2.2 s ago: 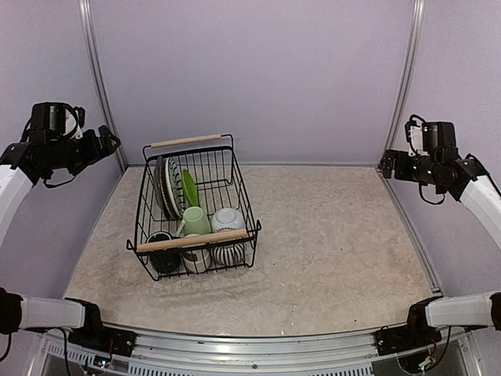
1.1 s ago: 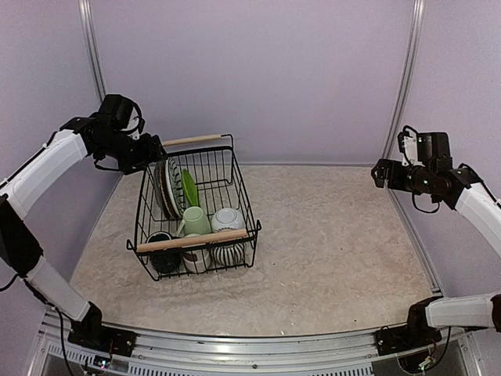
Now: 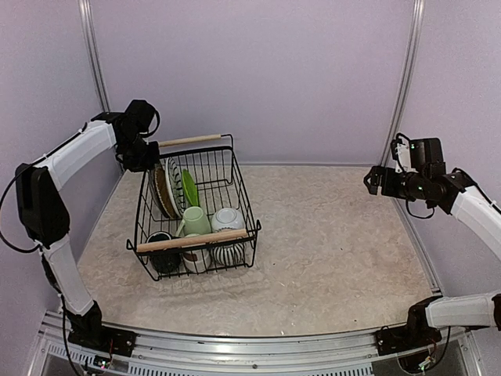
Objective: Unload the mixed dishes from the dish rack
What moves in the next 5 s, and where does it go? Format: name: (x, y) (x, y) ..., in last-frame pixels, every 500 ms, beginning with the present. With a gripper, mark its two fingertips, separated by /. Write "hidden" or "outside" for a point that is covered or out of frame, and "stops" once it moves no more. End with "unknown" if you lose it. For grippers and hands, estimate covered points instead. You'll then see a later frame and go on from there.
gray reindeer plate: (158, 188) (157, 188) (155, 188) (153, 188) (149, 178) (144, 163) (161, 142) (202, 130) (227, 136) (241, 143) (268, 152)
robot's left gripper: (146, 170)/(152, 168) (148, 173)/(152, 172) (144, 171)/(146, 170) (144, 169)/(146, 169) (138, 157)/(139, 157) (126, 146)/(128, 146) (134, 129)/(135, 128) (171, 127)/(172, 126) (201, 134)/(201, 133) (211, 139)/(212, 138) (209, 144)/(217, 132)
robot's right gripper: (364, 180)/(392, 185) (363, 183)/(391, 188) (364, 183)/(392, 188) (364, 184)/(392, 189) (362, 185)/(389, 189) (356, 187)/(384, 191) (337, 182)/(365, 184) (290, 148)/(310, 157) (268, 132)/(278, 145) (267, 140)/(270, 147) (272, 155)/(273, 155)

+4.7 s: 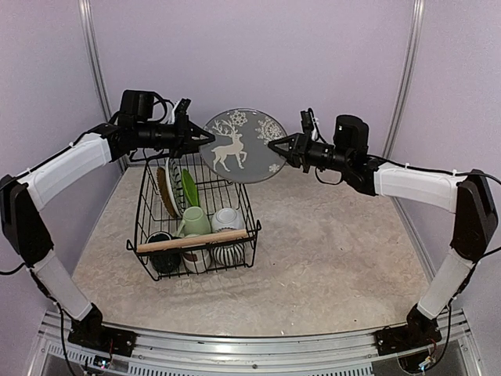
gray reindeer plate: (244, 146) (282, 155) (323, 169) (354, 185) (355, 191) (352, 192) stops
robot's left gripper: (213, 139)/(214, 139) (203, 142)/(213, 127) (173, 144)/(188, 125) (154, 156)/(175, 138) (147, 158)/(171, 143) (148, 166)/(173, 153) (154, 171)/(179, 163) (159, 168)/(178, 163) (158, 172)/(176, 169) (165, 177)/(173, 176) (164, 176)/(167, 176)
robot's right gripper: (269, 145)/(269, 147) (283, 163)/(284, 163) (356, 163)/(357, 164) (375, 192)/(375, 193) (373, 193)/(374, 194) (370, 193)/(371, 196) (370, 193)/(379, 205) (381, 204)/(399, 214) (387, 198)/(413, 207) (389, 183)/(413, 193) (385, 184)/(409, 194)

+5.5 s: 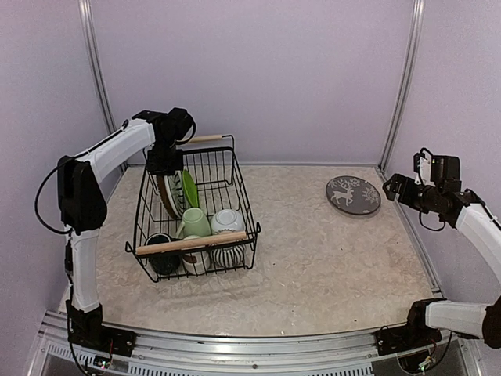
black and white striped plate: (173, 188) (169, 179) (173, 165) (198, 152) (221, 155) (244, 158) (255, 163) (267, 166) (313, 166) (347, 179) (357, 192)
robot's left gripper: (164, 175)/(167, 174) (162, 167)/(165, 167) (151, 142)/(155, 141) (178, 141)/(180, 139) (210, 142)/(212, 140) (227, 148)/(229, 146) (232, 154)/(233, 152) (219, 151)/(226, 140) (191, 144)/(206, 130) (170, 145)/(192, 134) (162, 149)/(186, 140)
robot's right gripper: (384, 186)/(408, 196) (381, 187)/(406, 197) (364, 187)/(387, 196) (323, 169)/(340, 181) (287, 153)/(295, 167) (277, 153)/(279, 164) (275, 156)/(275, 160) (281, 162)/(282, 164) (333, 157)/(333, 158) (366, 177)/(367, 179) (373, 193)/(373, 195)

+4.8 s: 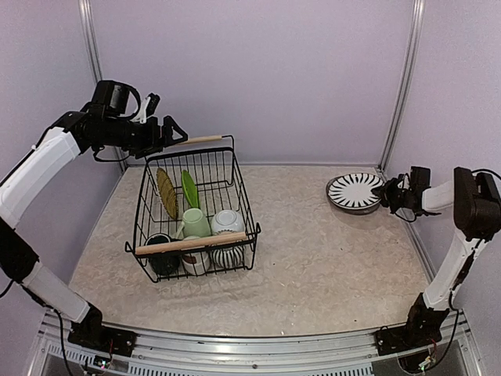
woven bamboo plate: (167, 193) (167, 193) (167, 193) (167, 193) (167, 193) (167, 193) (167, 193) (168, 193) (168, 189) (172, 175) (171, 155)
robot's left gripper: (163, 147)/(187, 138) (163, 152)/(189, 144) (169, 157)/(195, 150) (164, 156)/(191, 150) (147, 163)/(173, 156) (151, 180)/(171, 175) (158, 189)/(166, 187) (158, 185)/(161, 185) (156, 180)/(158, 180) (159, 165)/(161, 165) (146, 147)/(147, 147)
robot's right gripper: (373, 190)/(374, 192) (373, 188)/(374, 192) (374, 192)/(386, 203) (373, 200)/(381, 206) (376, 200)/(396, 209) (403, 189)/(429, 200) (403, 188)/(429, 200) (395, 189)/(419, 202) (392, 190)/(417, 203) (389, 187)/(413, 199) (357, 182)/(380, 193)

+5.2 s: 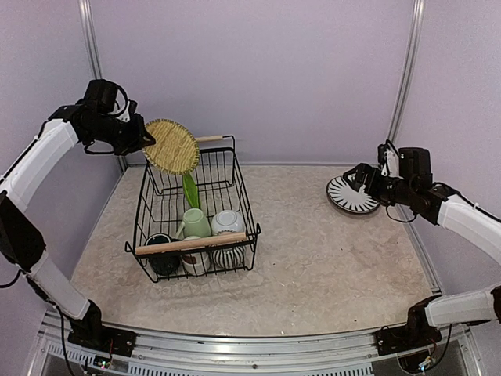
woven bamboo plate: (170, 146) (219, 141) (240, 150) (255, 156) (266, 160) (277, 164) (301, 172) (325, 181) (350, 189) (354, 190) (354, 192)
robot's left gripper: (154, 143)/(155, 142) (198, 138)/(198, 137) (222, 145)/(223, 144) (240, 154)/(241, 153) (245, 154)/(246, 153) (211, 152)/(225, 137) (176, 146)/(191, 128) (173, 151)/(189, 134) (172, 159)/(189, 143) (174, 164)/(191, 146) (172, 170)/(191, 153)
robot's right gripper: (344, 176)/(365, 188) (322, 158)/(336, 175) (290, 151)/(300, 168) (285, 151)/(291, 165) (284, 159)/(285, 161) (297, 162)/(297, 162) (352, 172)/(352, 173) (370, 177)/(371, 178) (368, 190)/(368, 191) (367, 187)/(372, 197) (372, 182)/(387, 197)

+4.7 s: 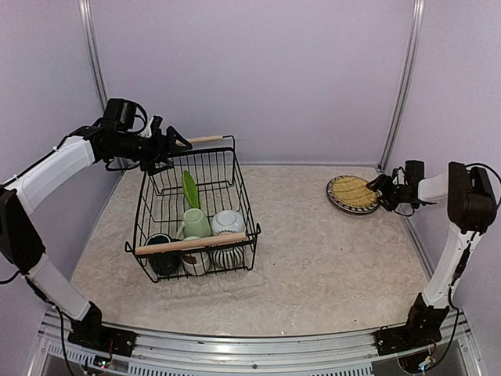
small green plate: (189, 190) (189, 190) (189, 190) (190, 190) (191, 192) (191, 187) (190, 172) (192, 152) (217, 140) (257, 158) (268, 164)
robot's left gripper: (173, 164)/(191, 147) (172, 172)/(192, 157) (172, 183)/(192, 172) (182, 183)/(196, 179) (183, 186)/(185, 186) (182, 187)/(184, 187) (181, 163)/(184, 163) (181, 149)/(183, 149) (203, 137)/(205, 136) (244, 156)/(246, 155) (256, 162)/(258, 160)
robot's right gripper: (368, 185)/(377, 199) (351, 198)/(372, 208) (351, 194)/(372, 202) (349, 184)/(368, 194) (349, 186)/(369, 195) (348, 184)/(368, 194) (348, 185)/(367, 197) (342, 185)/(360, 198) (311, 168)/(324, 181) (289, 165)/(296, 178) (290, 167)/(292, 173)

